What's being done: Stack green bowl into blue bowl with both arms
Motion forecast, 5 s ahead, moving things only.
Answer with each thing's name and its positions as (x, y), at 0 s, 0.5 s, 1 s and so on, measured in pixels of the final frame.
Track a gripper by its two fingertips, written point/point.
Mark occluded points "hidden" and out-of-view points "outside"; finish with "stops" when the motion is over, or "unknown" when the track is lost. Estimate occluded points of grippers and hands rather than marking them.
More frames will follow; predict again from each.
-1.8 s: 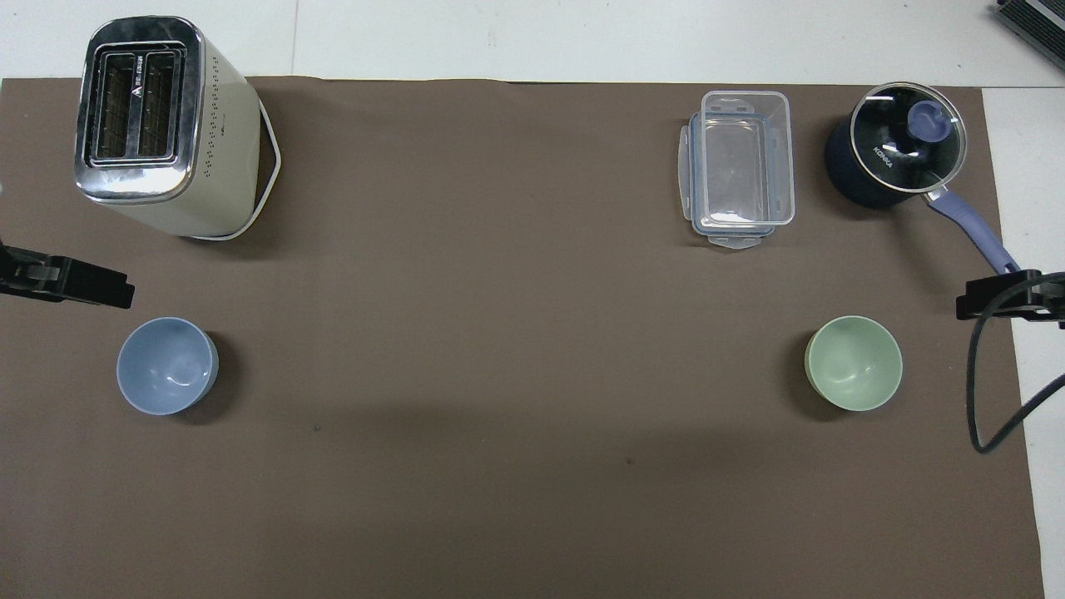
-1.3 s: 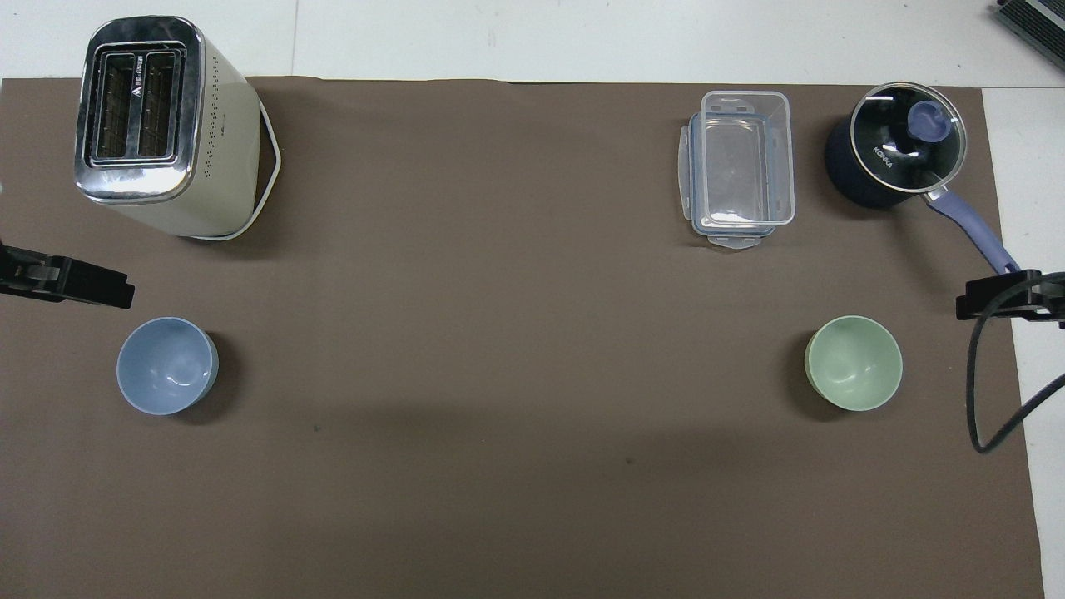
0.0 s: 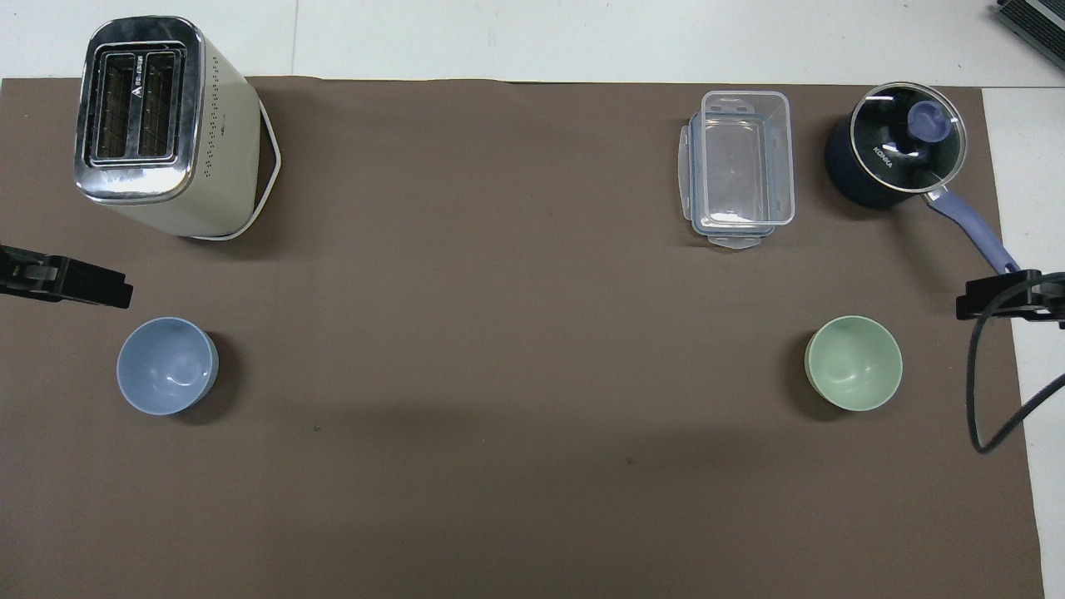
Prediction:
robot's left gripper: (120, 294)/(24, 283) (119, 294)/(23, 283) (119, 294)/(23, 283) (104, 290)/(9, 280) (89, 297)/(2, 286) (95, 313)/(21, 302) (111, 333)/(48, 323) (117, 354)/(60, 347) (130, 361)/(82, 356) (147, 366)/(108, 362) (143, 363)/(127, 361)

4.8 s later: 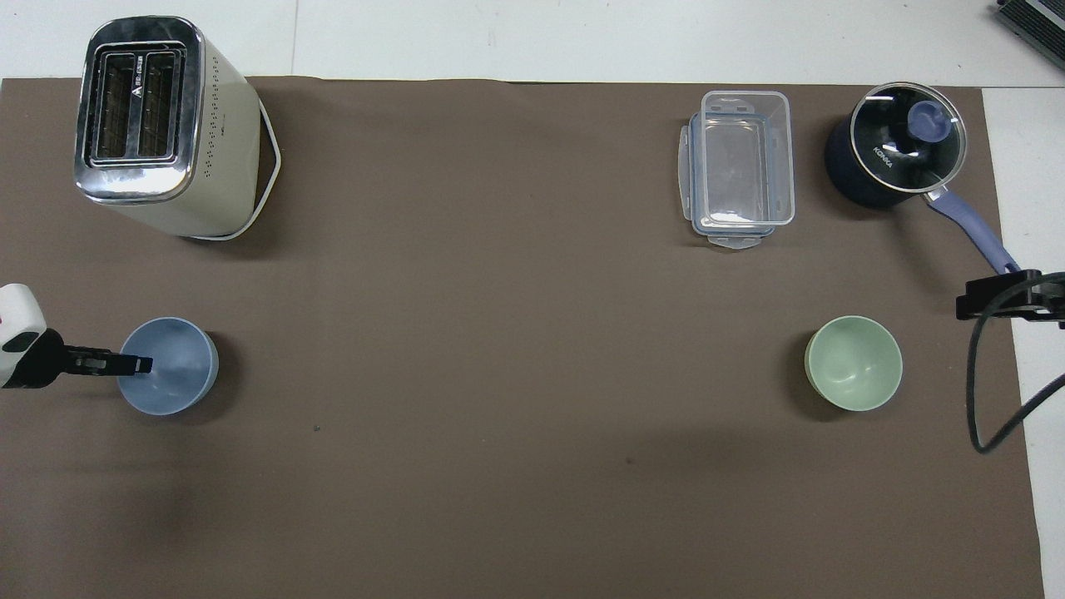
blue bowl: (166, 366) (164, 367) (170, 368) (224, 368) (340, 370) (443, 373) (495, 373) stops
robot's left gripper: (146, 364)/(116, 360) (137, 363)/(134, 363) (117, 353)/(115, 352) (185, 358)/(183, 357) (297, 359)/(295, 359) (410, 370)/(407, 370) (454, 371)/(451, 371) (467, 372)/(463, 372) (483, 369)/(445, 372) (445, 342)/(378, 342) (312, 295)/(234, 286)

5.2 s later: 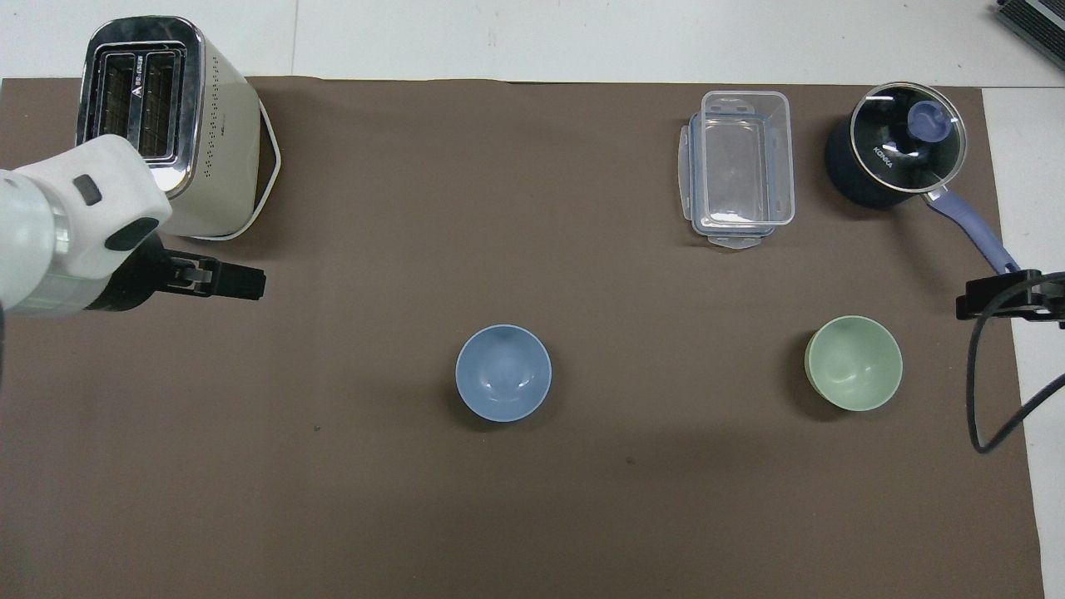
robot's left gripper: (258, 283)/(176, 271) (144, 271)/(56, 255) (130, 271)/(40, 254) (101, 284)/(12, 272) (108, 289)/(20, 277) (110, 287)/(22, 274) (110, 288)/(22, 275) (111, 289)/(22, 275) (104, 286)/(15, 273) stops
robot's right gripper: outside/(965, 309) outside/(965, 309) outside/(965, 309) outside/(965, 309) outside/(965, 309) outside/(974, 309) (1037, 300)/(948, 302) (962, 319)/(892, 324) (940, 353)/(878, 357) (931, 358)/(893, 361) (916, 352)/(914, 352)

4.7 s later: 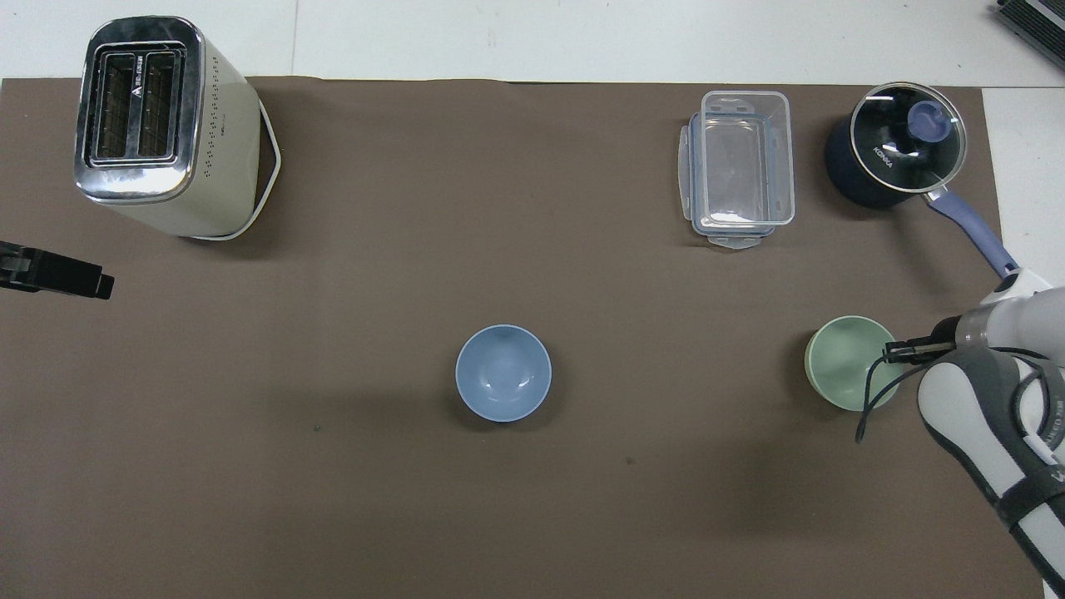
green bowl: (854, 363) (865, 350) (865, 328) (847, 311) (727, 310) (574, 332) (517, 352) (505, 359) (504, 364) stops
robot's right gripper: (920, 358)/(901, 360) (927, 346)/(924, 346) (931, 318)/(928, 318) (841, 303)/(838, 303) (688, 316)/(685, 316) (594, 343)/(592, 342) (569, 363)/(566, 363) (565, 363)/(562, 363) (564, 367)/(562, 367) stops

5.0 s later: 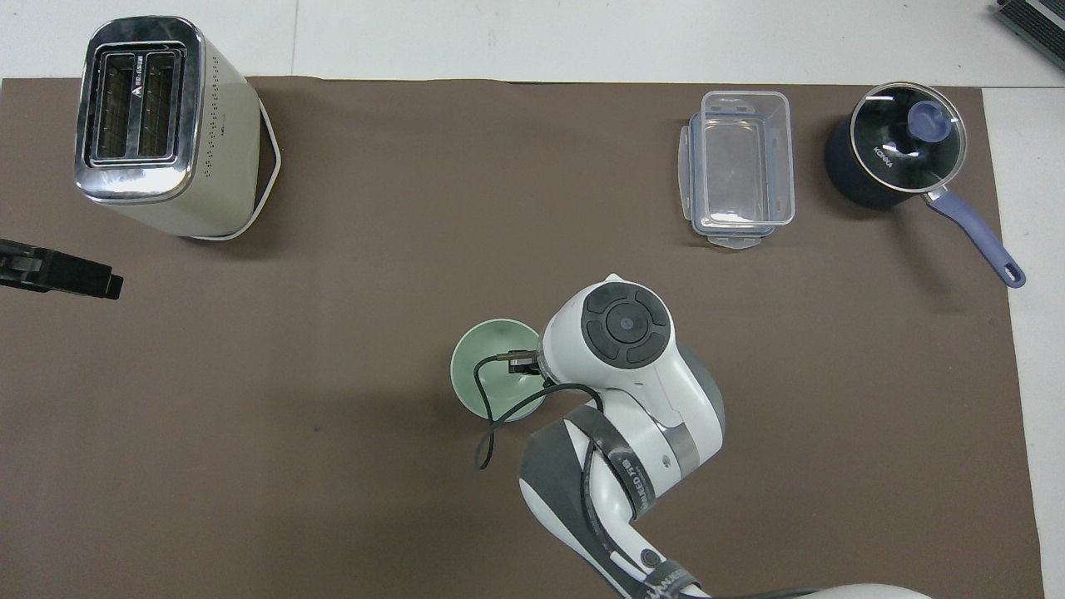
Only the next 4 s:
robot's right gripper: (561, 372)/(558, 372) (560, 370)/(557, 370) (572, 371)/(545, 372) (617, 341)/(552, 340) (705, 291)/(632, 283) (805, 280)/(721, 264) (889, 283)/(796, 260) (1022, 306)/(920, 278) outside/(972, 308)

